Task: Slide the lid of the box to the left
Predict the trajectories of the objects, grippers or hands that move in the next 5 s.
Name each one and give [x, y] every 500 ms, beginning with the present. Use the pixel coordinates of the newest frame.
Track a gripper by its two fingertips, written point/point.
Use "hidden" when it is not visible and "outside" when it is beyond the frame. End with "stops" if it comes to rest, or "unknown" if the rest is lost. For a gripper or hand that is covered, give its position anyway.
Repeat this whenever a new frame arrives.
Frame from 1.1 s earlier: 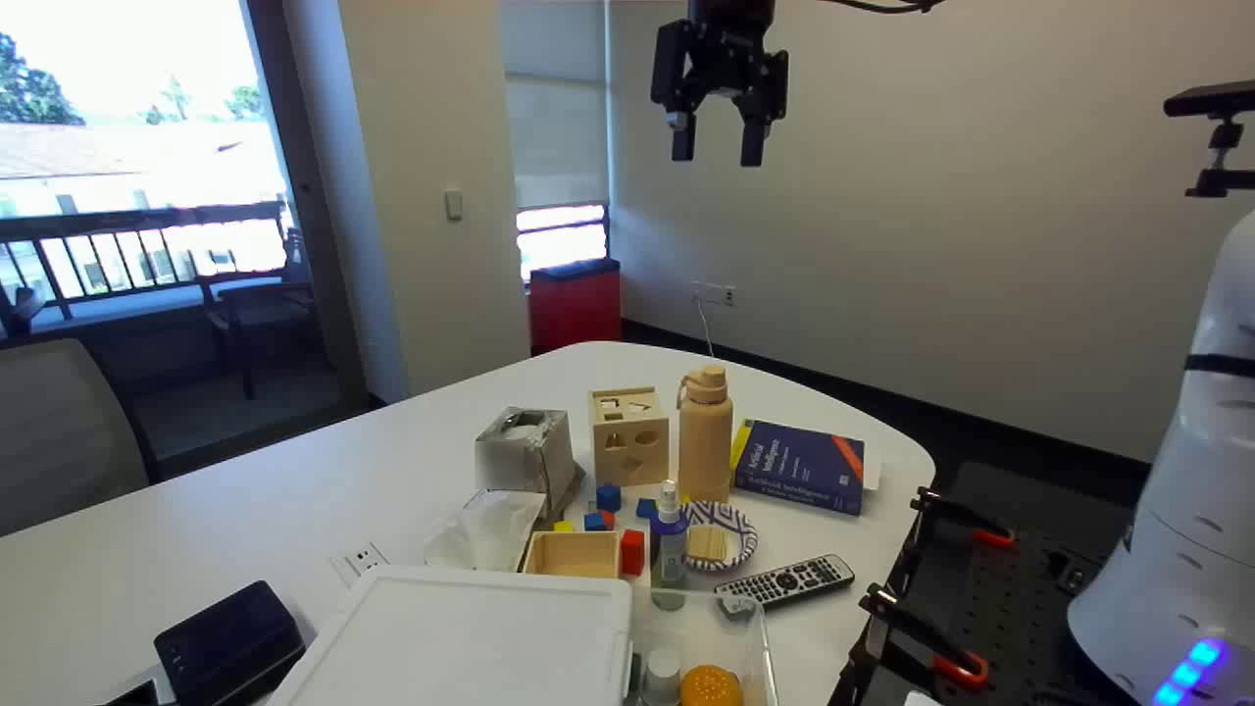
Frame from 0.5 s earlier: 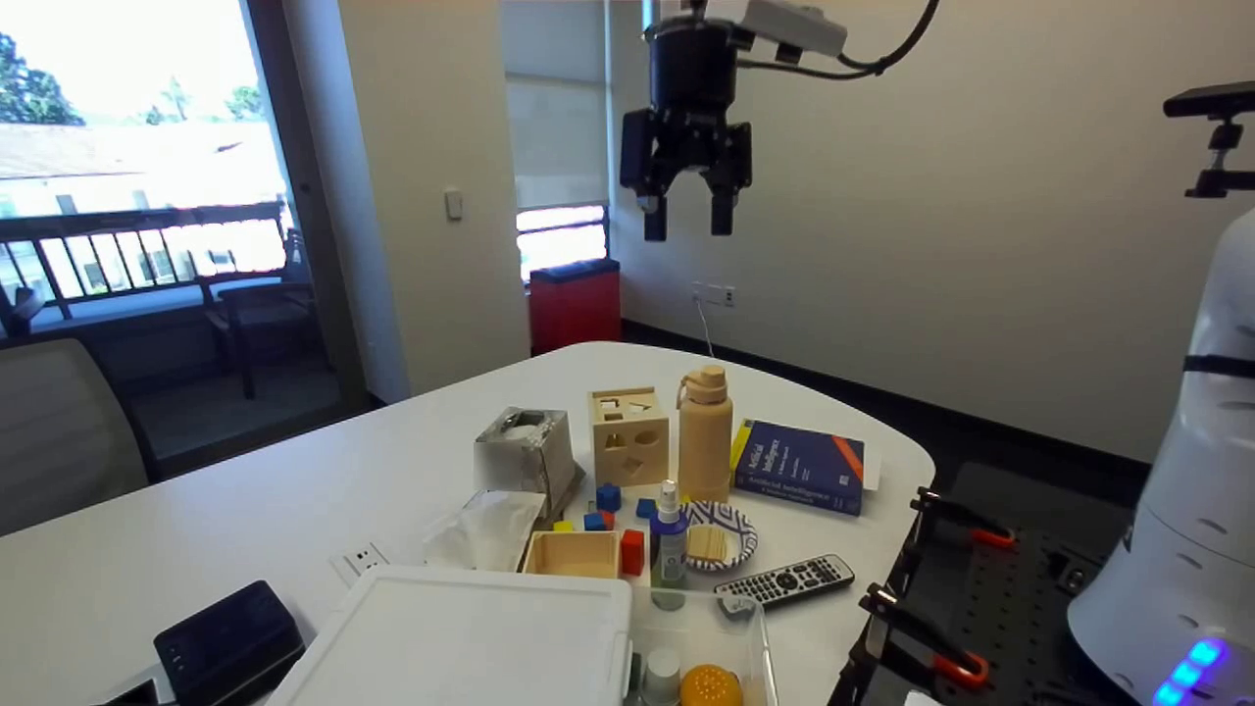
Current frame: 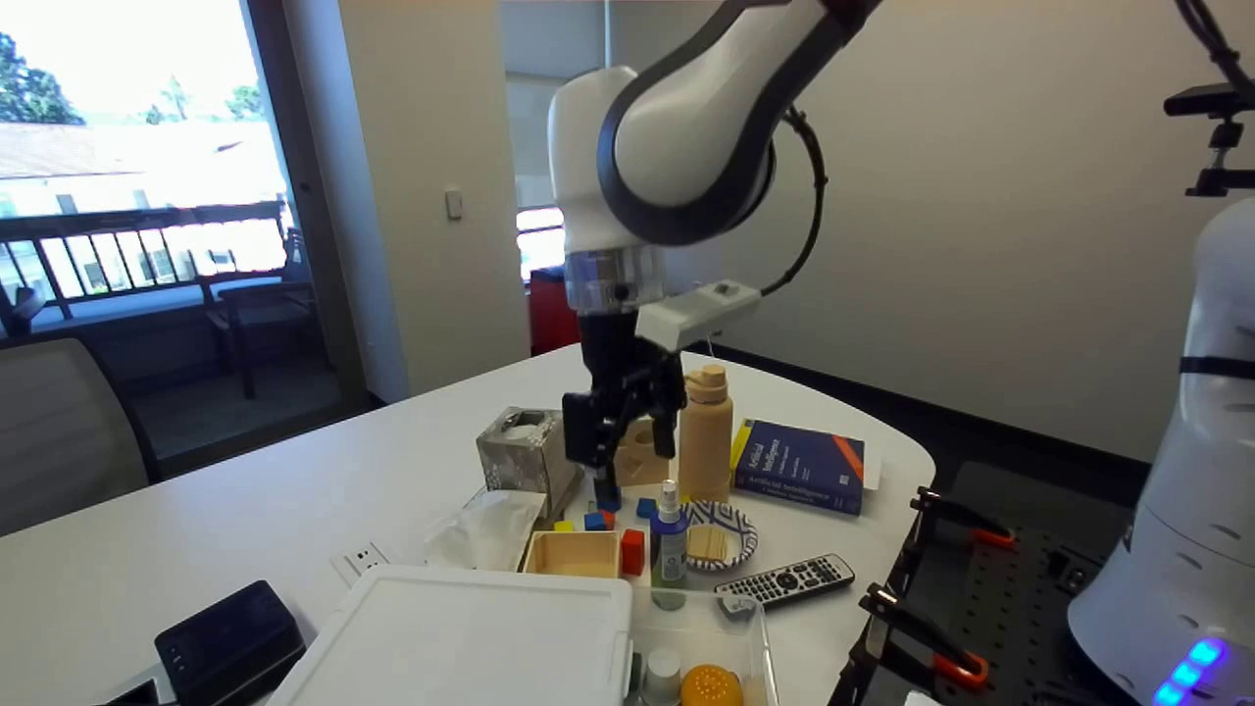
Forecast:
white plastic box lid: [471, 647] [471, 647] [471, 647] [471, 647] [477, 647] [488, 647] [502, 647] [515, 647] [529, 648] [544, 649] [557, 649]
gripper: [661, 452]/[609, 490] [646, 568]/[598, 618] [626, 601]/[582, 657] [603, 609]/[566, 671] [596, 611]/[560, 674] [624, 617]/[593, 682] [641, 614]/[612, 680] [652, 608]/[624, 672] [669, 606]/[643, 671] [692, 605]/[665, 671] [706, 603]/[680, 670]

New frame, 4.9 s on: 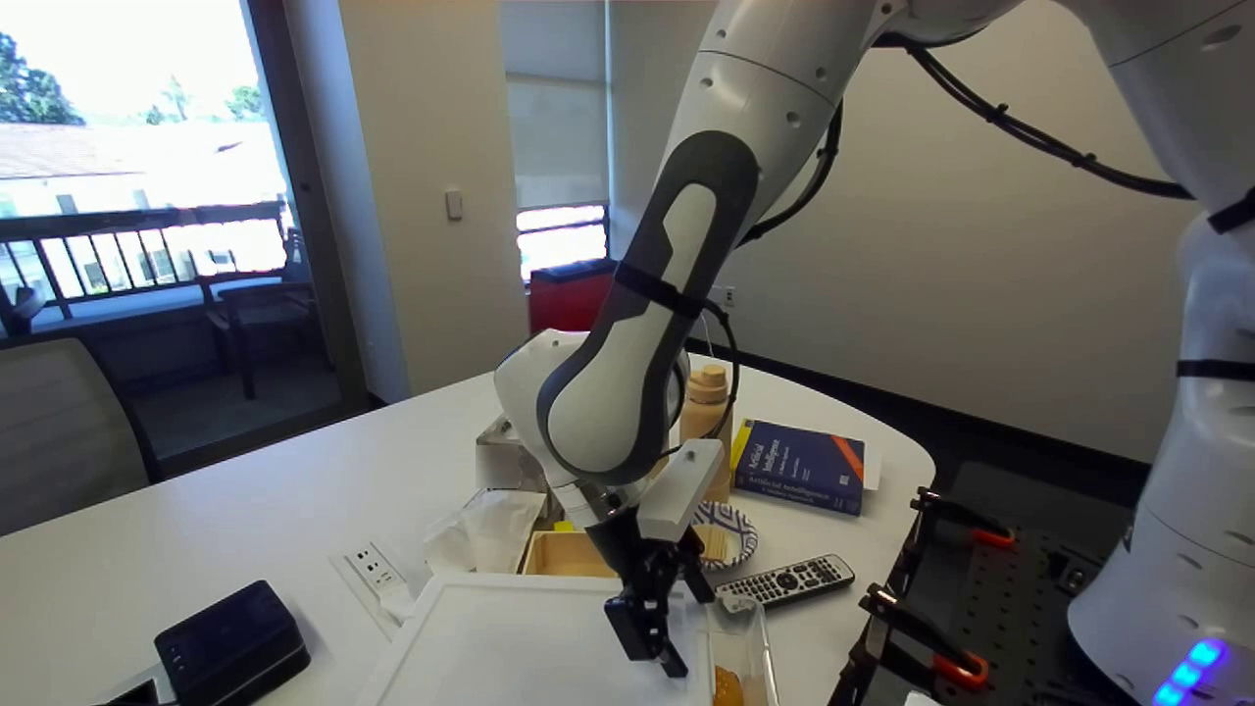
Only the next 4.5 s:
white plastic box lid: [555, 649] [563, 649] [571, 649] [591, 649] [602, 649] [620, 651] [621, 651] [614, 651] stops
gripper: [703, 603]/[677, 670] [709, 604]/[683, 671] [717, 604]/[687, 672] [735, 605]/[707, 675] [752, 601]/[728, 672] [766, 602]/[744, 675] [771, 603]/[750, 677] [736, 585]/[709, 653] [689, 536]/[652, 593] [638, 492]/[591, 536]

